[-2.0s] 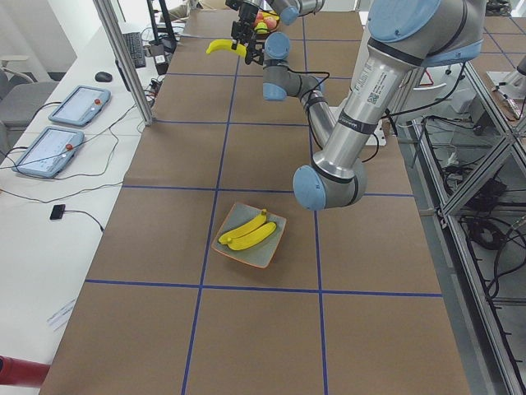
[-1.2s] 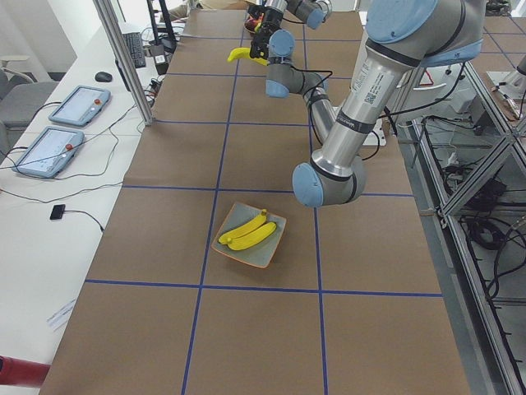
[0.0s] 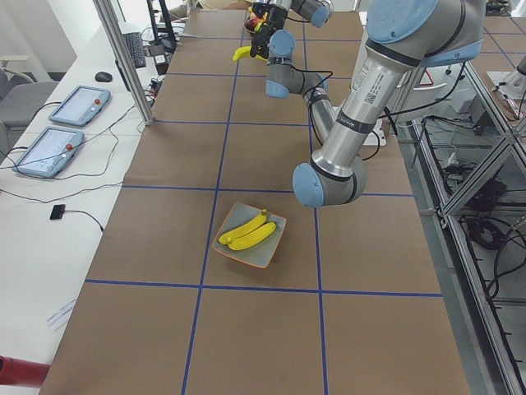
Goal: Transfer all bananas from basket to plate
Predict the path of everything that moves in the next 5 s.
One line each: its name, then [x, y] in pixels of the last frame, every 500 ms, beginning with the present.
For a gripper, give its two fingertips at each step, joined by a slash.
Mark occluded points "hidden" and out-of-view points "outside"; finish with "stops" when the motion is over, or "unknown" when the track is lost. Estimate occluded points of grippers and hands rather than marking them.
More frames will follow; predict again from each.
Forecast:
yellow banana: [251, 53] [250, 54] [249, 75] [248, 106] [247, 137] [245, 189] [246, 206] [246, 217] stops
robot's left gripper: [274, 65]/[276, 56] [273, 67]/[276, 58] [274, 84]/[277, 75] [269, 123]/[270, 114] [271, 167]/[270, 158] [266, 202]/[264, 194] [263, 217]/[261, 209] [258, 218]/[256, 202] [251, 191]/[251, 170] [247, 178]/[248, 156] [246, 175]/[247, 153]
robot's right gripper: [263, 57]/[266, 60] [260, 43]/[266, 50] [251, 35]/[257, 41] [239, 34]/[244, 35] [235, 24]/[238, 21] [236, 10]/[238, 6] [237, 5]/[238, 1] [237, 1]/outside outside outside outside

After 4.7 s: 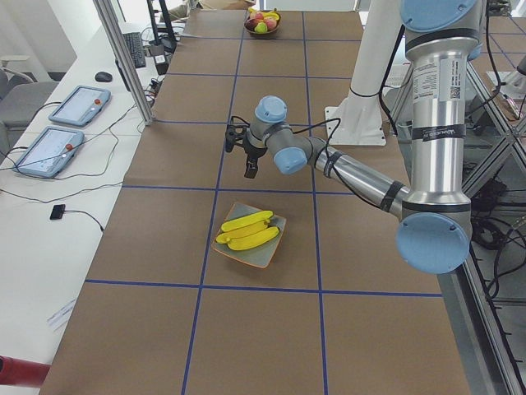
curved yellow banana: [263, 14] [263, 14] [263, 14] [263, 14] [263, 14] [263, 14] [263, 14] [263, 14] [263, 13] [262, 6] [261, 1]
robot's right gripper: outside outside outside [246, 4]/outside [247, 8]/[251, 1] [248, 12]/[252, 4] [249, 13]/[252, 7] [250, 13]/[252, 9] [250, 13]/[252, 9] [250, 8]/[252, 4] outside

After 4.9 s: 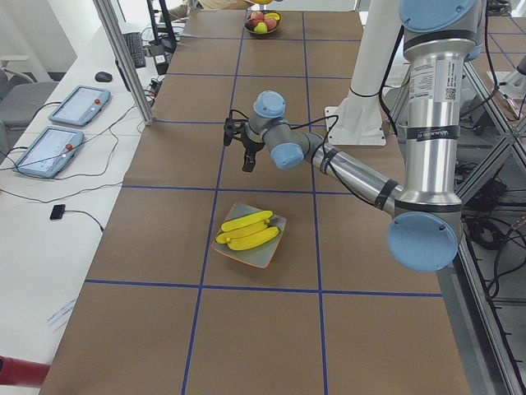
curved yellow banana: [261, 1] hidden hidden [219, 8] [224, 23] [230, 37] [237, 50] [245, 60] [250, 63] stops
robot's left gripper: [244, 170]/[246, 148] [244, 168]/[246, 146] [241, 160]/[243, 139] [239, 148]/[242, 126] [239, 126]/[241, 105] [246, 98]/[247, 75] [252, 84]/[253, 61] [255, 81]/[256, 58] [257, 81]/[259, 58] [259, 79]/[261, 58] [260, 75]/[262, 62]
robot's right gripper: outside outside outside outside [199, 18]/[204, 20] [210, 35]/[215, 38] [228, 46]/[232, 49] [238, 57]/[242, 60] [245, 60]/[249, 63] stops

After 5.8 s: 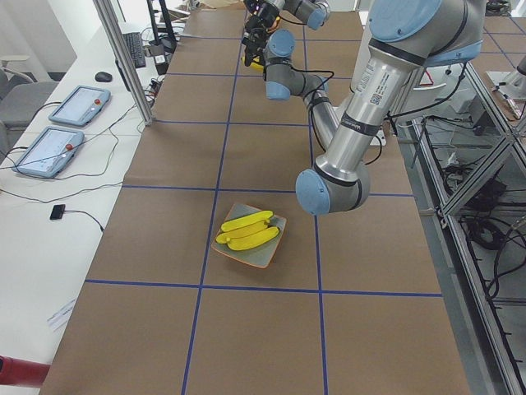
curved yellow banana: [252, 63] [249, 79] [242, 111] [242, 150] [242, 189] [244, 216] [248, 224] [253, 233] stops
robot's left gripper: [265, 74]/[266, 63] [263, 85]/[264, 75] [251, 123]/[253, 114] [246, 163]/[251, 155] [236, 194]/[245, 188] [229, 220]/[239, 216] [230, 227]/[240, 223] [233, 224]/[247, 219] [233, 222]/[253, 213] [223, 229]/[241, 212] [210, 258]/[229, 235]
robot's right gripper: [245, 46]/[252, 54] [236, 37]/[243, 44] [228, 35]/[234, 35] [238, 20]/[240, 14] [245, 7]/[244, 0] [249, 3]/outside outside outside outside [252, 0]/outside [255, 1]/outside

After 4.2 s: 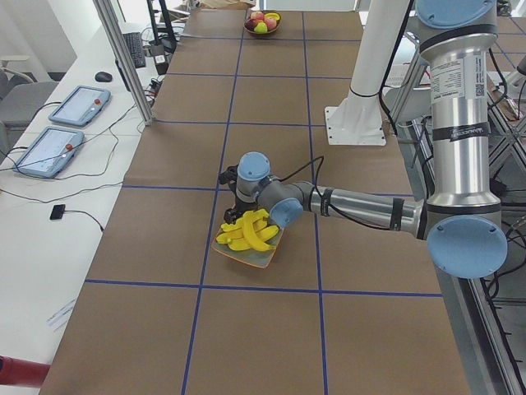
robot's left gripper: [233, 222]/[253, 209] [213, 237]/[231, 218] [217, 279]/[234, 253] [230, 298]/[234, 265] [231, 297]/[234, 264] [235, 300]/[238, 267] [236, 299]/[239, 266] [235, 298]/[239, 265] [243, 302]/[245, 269] [245, 305]/[247, 272] [250, 308]/[251, 274]
robot's right gripper: outside [253, 1]/outside [257, 2]/outside [261, 3]/outside [263, 4]/outside [265, 3]/outside [266, 2]/outside [265, 1]/outside stops

